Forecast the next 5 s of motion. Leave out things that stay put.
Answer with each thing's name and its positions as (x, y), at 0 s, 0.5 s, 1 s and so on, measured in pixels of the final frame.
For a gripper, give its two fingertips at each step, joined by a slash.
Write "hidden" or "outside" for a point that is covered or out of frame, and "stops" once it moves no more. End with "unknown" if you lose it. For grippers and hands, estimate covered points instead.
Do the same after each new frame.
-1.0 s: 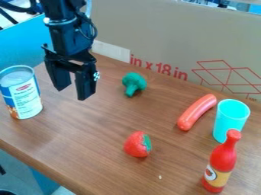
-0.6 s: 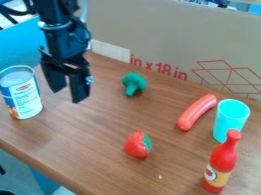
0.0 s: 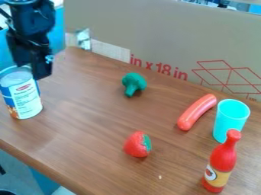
blue and white tin can: (20, 92) (20, 92) (20, 92) (20, 92) (25, 97) (46, 107) (99, 118) (101, 122) (98, 123) stops
black robot gripper: (24, 64)/(41, 77) (4, 61)/(18, 71) (0, 64)/(8, 73) (0, 71)/(13, 80) (6, 79)/(24, 88) (28, 89)/(47, 100) (85, 103)/(102, 113) (84, 103)/(103, 112) (79, 85)/(97, 93) (67, 61)/(86, 70) (63, 54)/(80, 62)

